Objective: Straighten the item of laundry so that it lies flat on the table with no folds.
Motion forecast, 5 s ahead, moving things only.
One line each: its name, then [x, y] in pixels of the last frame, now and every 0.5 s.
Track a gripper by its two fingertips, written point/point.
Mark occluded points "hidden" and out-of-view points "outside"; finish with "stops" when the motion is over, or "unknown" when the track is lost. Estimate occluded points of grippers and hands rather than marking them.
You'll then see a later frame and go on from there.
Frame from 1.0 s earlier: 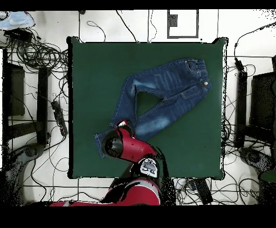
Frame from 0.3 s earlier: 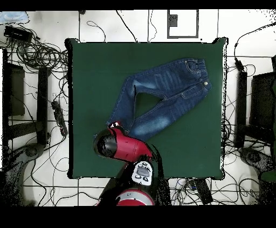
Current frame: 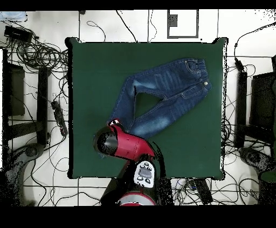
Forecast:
gripper: [122, 123]/[126, 130] [121, 120]/[126, 127] [121, 117]/[125, 123] [121, 116]/[125, 123] [122, 115]/[125, 122] [118, 110]/[121, 117] [107, 102]/[110, 110] [94, 101]/[96, 108] [80, 106]/[83, 113] [81, 115]/[84, 123] [94, 115]/[97, 123]

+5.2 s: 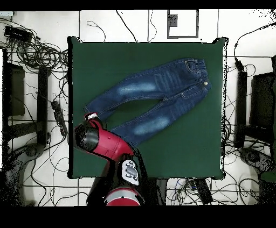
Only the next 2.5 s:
gripper: [99, 115]/[102, 122] [106, 116]/[109, 124] [110, 111]/[112, 119] [111, 110]/[114, 117] stops

